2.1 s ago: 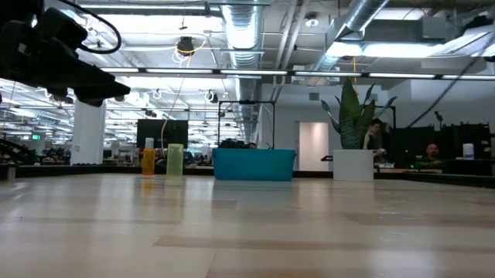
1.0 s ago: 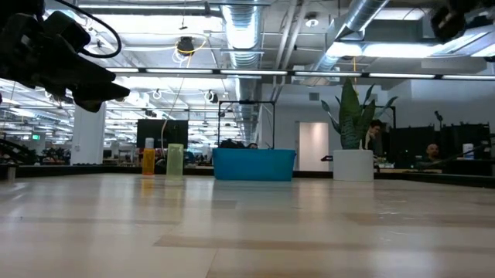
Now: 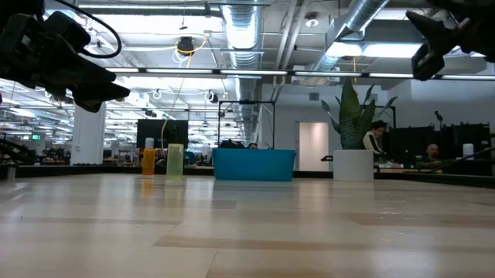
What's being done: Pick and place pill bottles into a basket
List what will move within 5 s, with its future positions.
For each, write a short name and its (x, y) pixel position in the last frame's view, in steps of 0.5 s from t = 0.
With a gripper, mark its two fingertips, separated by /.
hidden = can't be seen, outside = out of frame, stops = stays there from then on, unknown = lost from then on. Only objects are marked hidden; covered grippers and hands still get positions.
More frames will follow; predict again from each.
orange pill bottle: (148, 163) (148, 163) (148, 163) (148, 163) (148, 163) (148, 163) (148, 163) (148, 163) (148, 163) (148, 163) (160, 154)
robot's left gripper: (129, 94)/(116, 82) (129, 94)/(117, 82) (129, 94)/(116, 82) (132, 87)/(121, 71) (140, 56)/(140, 42) (145, 42)/(156, 40) (147, 110)/(157, 107) (147, 140)/(156, 138) (144, 148)/(152, 147) (144, 156)/(150, 156) (156, 145)/(159, 144)
robot's right gripper: outside/(408, 11) (416, 47)/(405, 60) (407, 53)/(397, 66) stops

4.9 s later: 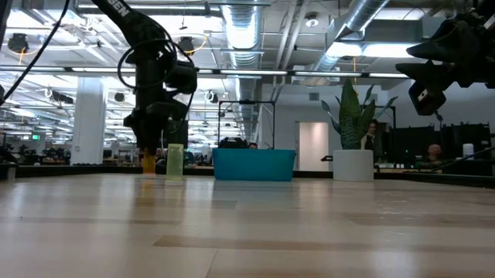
orange pill bottle: (148, 163) (205, 119) (229, 125) (224, 151) hidden hidden hidden hidden hidden hidden hidden
robot's left gripper: (148, 154)/(150, 154) (215, 90)/(219, 86) (224, 119)/(228, 117) (220, 142)/(223, 142) (228, 150)/(230, 150) (224, 148)/(227, 148) (226, 156)/(229, 156) (225, 152)/(230, 151) (227, 114)/(233, 109) (218, 65)/(219, 56) (200, 79)/(200, 69)

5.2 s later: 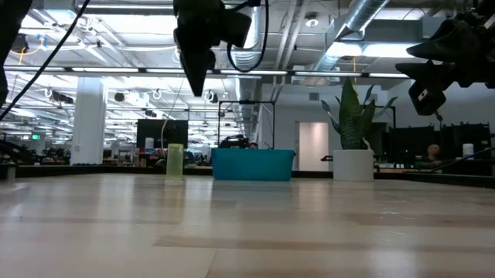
pale green pill bottle: (175, 164) (175, 164) (175, 164) (176, 171) (176, 176) (169, 176) (174, 170) (221, 136) (233, 110) (230, 140) hidden
robot's left gripper: (195, 95)/(194, 86) (171, 122)/(172, 118) (172, 140)/(176, 138) (178, 149)/(184, 146) (177, 150)/(191, 147) (154, 185)/(176, 180) (158, 185)/(167, 184) (234, 130)/(240, 127) (234, 111)/(236, 110) (233, 145)/(234, 144) (231, 151)/(235, 150)

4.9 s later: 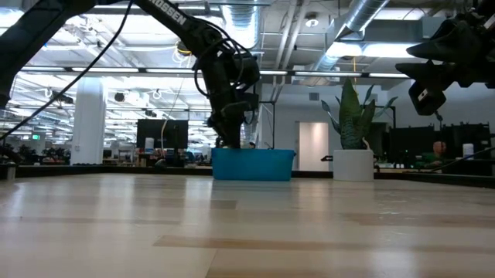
pale yellow pill bottle: hidden hidden hidden hidden hidden hidden hidden hidden hidden (163, 122) (228, 109)
robot's left gripper: (234, 150)/(236, 150) (232, 118)/(237, 114) (168, 32)/(169, 22) outside outside outside (4, 129)/outside (2, 140)/outside (15, 136)/outside (169, 112)/(170, 111) (229, 89)/(233, 86)

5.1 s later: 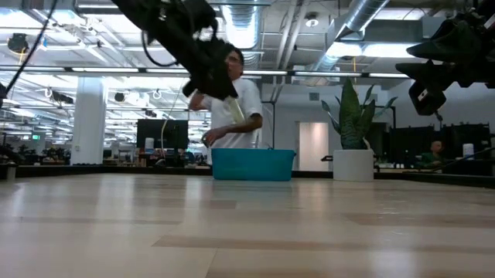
pale yellow pill bottle: (235, 109) (264, 132) (264, 152) (265, 156) hidden hidden hidden hidden hidden hidden hidden
robot's left gripper: (231, 100)/(236, 97) (261, 124)/(264, 122) (263, 143)/(266, 142) (265, 147)/(269, 146) (269, 152)/(273, 152) (266, 147)/(273, 147) (282, 61)/(287, 53) (260, 4)/outside outside outside outside

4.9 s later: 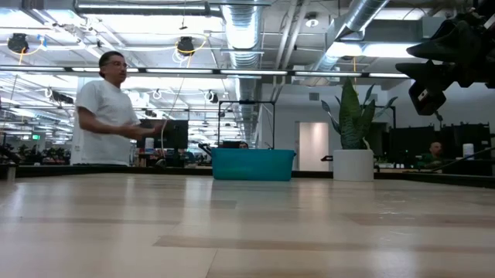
robot's left gripper: outside outside (109, 0)/outside (127, 19)/outside (137, 44)/(129, 23) (139, 88)/(140, 76) (137, 95)/(140, 84) stops

